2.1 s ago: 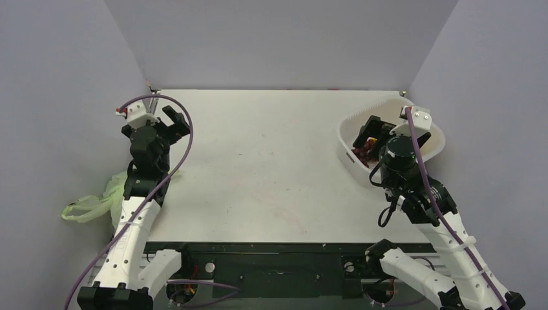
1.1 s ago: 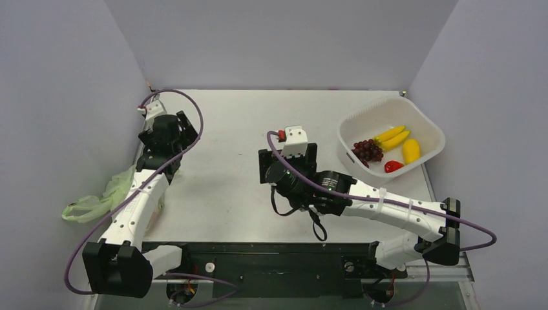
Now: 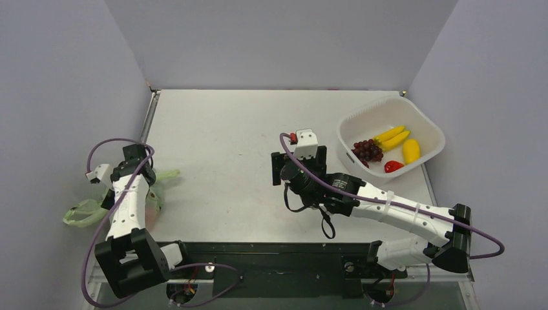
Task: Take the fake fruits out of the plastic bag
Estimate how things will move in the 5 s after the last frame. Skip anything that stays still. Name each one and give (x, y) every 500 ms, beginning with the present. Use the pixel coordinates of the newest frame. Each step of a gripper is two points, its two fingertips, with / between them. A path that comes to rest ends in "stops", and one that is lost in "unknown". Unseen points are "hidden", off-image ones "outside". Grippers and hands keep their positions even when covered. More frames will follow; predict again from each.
light green plastic bag: (128, 203) (145, 197) (192, 186) (251, 175) (258, 177) (258, 177) (252, 175) (245, 180) (241, 185) (243, 186) (245, 191)
robot's left gripper: (129, 216)/(139, 193) (147, 198)/(148, 196) (215, 173)/(218, 172) (258, 177)/(260, 178) (260, 170)/(269, 174) (249, 161)/(260, 167) (235, 158)/(246, 161) (235, 158)/(245, 160) (241, 163)/(251, 166) (237, 164)/(249, 168) (254, 178)/(255, 179)
robot's right gripper: (277, 167)/(305, 163) (276, 168)/(305, 164) (279, 179)/(306, 174) (311, 176)/(336, 177) (312, 174)/(336, 177) (291, 169)/(314, 169) (260, 176)/(278, 173) (248, 190)/(248, 190) (246, 215)/(254, 212) (264, 187)/(272, 185) (277, 182)/(285, 181)

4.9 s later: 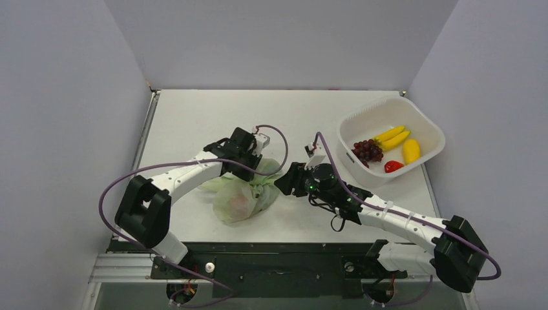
light green plastic bag: (244, 191) (253, 194) (253, 194) (253, 195) (255, 194) (274, 184) (272, 187) (282, 181) stops
robot's left gripper: (250, 177)/(252, 178) (262, 178)/(262, 178) (264, 179)/(264, 179) (264, 179)/(264, 179) (261, 175)/(267, 181) (256, 170)/(265, 178) (260, 178)/(268, 186) (259, 172)/(259, 172) stops
robot's right gripper: (276, 182)/(284, 182) (280, 185)/(289, 184) (267, 182)/(278, 182) (264, 173)/(272, 178) (272, 169)/(272, 169) (285, 165)/(285, 165) (283, 168)/(283, 168) (306, 163)/(306, 163) (321, 172)/(321, 172) (299, 175)/(309, 178) (288, 168)/(298, 173)

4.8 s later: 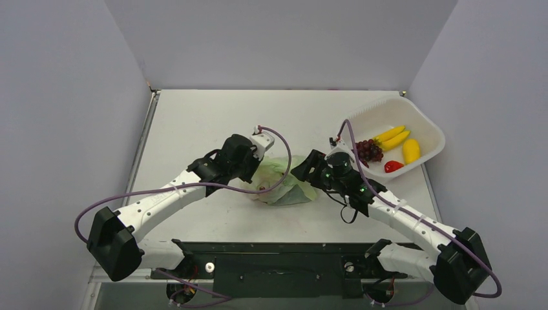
robot's right gripper: (292, 171)/(303, 176) (287, 167)/(298, 172) (294, 167)/(294, 167) (323, 161)/(323, 161) (295, 167)/(307, 171) (287, 162)/(298, 167) (293, 165)/(294, 165) (315, 161)/(315, 161) (317, 166)/(317, 166) (297, 172)/(297, 172) (290, 179)/(290, 179)

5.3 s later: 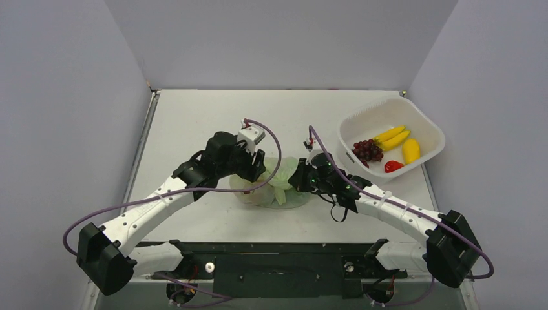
robot's left gripper: (254, 160)/(265, 168) (258, 167)/(270, 175) (262, 169)/(262, 169) (240, 152)/(240, 152) (243, 154)/(243, 154) (245, 155)/(245, 155) (245, 155)/(245, 155) (253, 164)/(258, 168) (261, 161)/(269, 166) (284, 172)/(291, 182) (287, 179)/(287, 179)
robot's right gripper: (288, 181)/(288, 181) (285, 184)/(285, 184) (288, 182)/(288, 182) (314, 178)/(314, 178) (300, 161)/(317, 160) (274, 152)/(297, 148) (311, 163)/(311, 163) (306, 168)/(306, 168) (303, 174)/(303, 174) (306, 175)/(306, 175) (309, 178)/(309, 178)

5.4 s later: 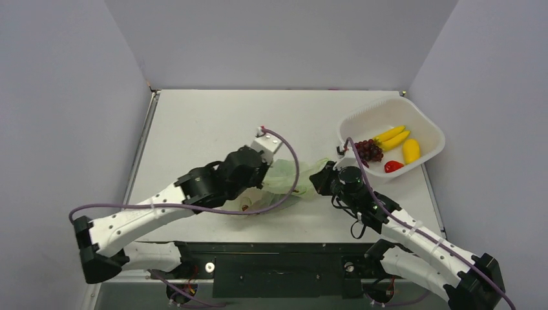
light green plastic bag: (268, 186) (265, 155) (261, 134) (262, 148) (265, 159) (263, 160) (263, 160) stops
robot's left gripper: (264, 165)/(264, 165) (197, 122)/(197, 122) (209, 108)/(209, 108) (243, 182)/(243, 182) (249, 187)/(249, 187) (257, 193)/(257, 193) (257, 194)/(257, 194) (255, 196)/(255, 196) (254, 197)/(254, 197) (249, 202)/(249, 202) (256, 215)/(256, 215)
robot's right gripper: (310, 177)/(310, 177) (309, 119)/(309, 119) (299, 80)/(299, 80) (302, 141)/(316, 143) (320, 149)/(340, 153) (279, 179)/(294, 183) (281, 176)/(301, 174) (290, 186)/(309, 176) (297, 181)/(306, 177) (305, 147)/(305, 147) (289, 117)/(289, 117)

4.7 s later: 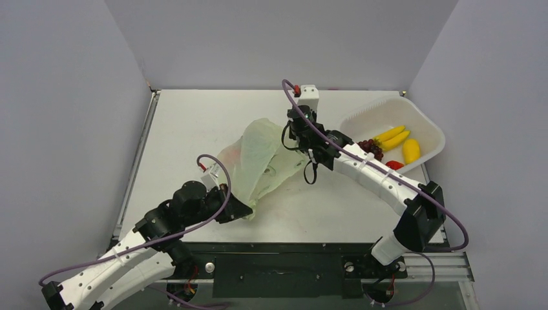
light green plastic bag: (259, 163) (259, 162) (259, 163) (259, 167) (259, 168) (261, 168) (263, 169) (263, 169) (262, 169) (256, 158) (257, 144)
robot's left gripper: (252, 210)/(252, 210) (249, 212)/(255, 211) (237, 170)/(248, 172) (249, 153)/(269, 161) (250, 158)/(269, 171) (260, 160)/(260, 160) (260, 157)/(260, 157) (261, 157)/(261, 157) (261, 157)/(261, 157) (255, 150)/(255, 150) (235, 117)/(235, 117)
robot's right gripper: (295, 123)/(295, 123) (287, 118)/(287, 118) (287, 127)/(287, 127) (285, 128)/(285, 128) (284, 128)/(284, 128) (291, 129)/(295, 129) (308, 139)/(329, 142) (314, 171)/(331, 174) (273, 173)/(286, 180) (274, 163)/(274, 163) (283, 154)/(283, 154)

